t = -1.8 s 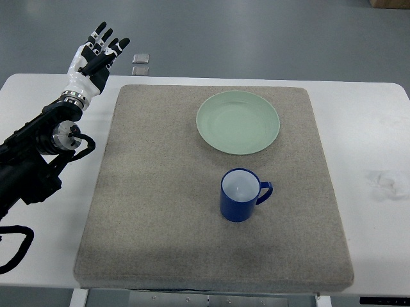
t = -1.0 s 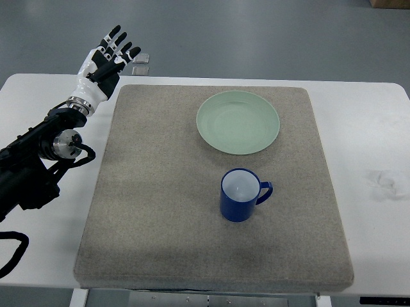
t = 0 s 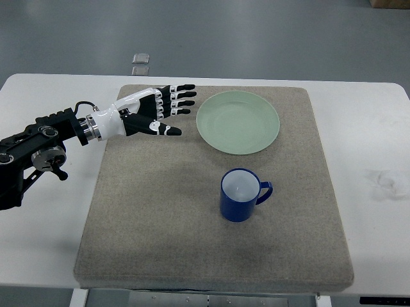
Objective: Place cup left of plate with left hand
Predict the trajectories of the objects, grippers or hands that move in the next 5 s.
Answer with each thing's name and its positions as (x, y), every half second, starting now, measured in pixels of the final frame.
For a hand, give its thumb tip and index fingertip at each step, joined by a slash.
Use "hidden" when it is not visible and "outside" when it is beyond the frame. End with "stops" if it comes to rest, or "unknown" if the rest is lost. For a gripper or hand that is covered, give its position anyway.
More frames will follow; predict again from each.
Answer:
blue mug with white interior: (243, 194) (243, 194) (243, 194) (243, 194) (243, 194) (243, 194) (243, 194) (243, 196) (243, 198) (232, 185) (191, 150)
black and white robot hand: (181, 132)/(194, 86) (196, 160)/(216, 115) (219, 191)/(247, 144) (233, 206)/(263, 158) (236, 210)/(267, 163) (237, 212)/(269, 165) (239, 214)/(271, 168) (242, 214)/(271, 176) (246, 210)/(270, 184) (236, 195)/(258, 170) (196, 155)/(212, 130)

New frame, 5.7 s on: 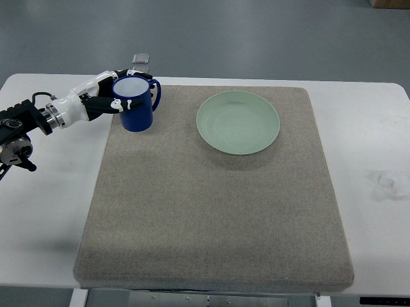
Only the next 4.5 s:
blue mug with white interior: (135, 103) (119, 98) (123, 105) (128, 111) (143, 117) stops
black and white robot hand: (143, 102)/(152, 77) (126, 96)/(132, 71) (131, 102)/(136, 78) (136, 109)/(139, 85) (153, 116)/(156, 91) (153, 114)/(150, 79) (148, 108)/(143, 68) (139, 93)/(130, 57) (130, 74)/(115, 46) (120, 54)/(99, 34)

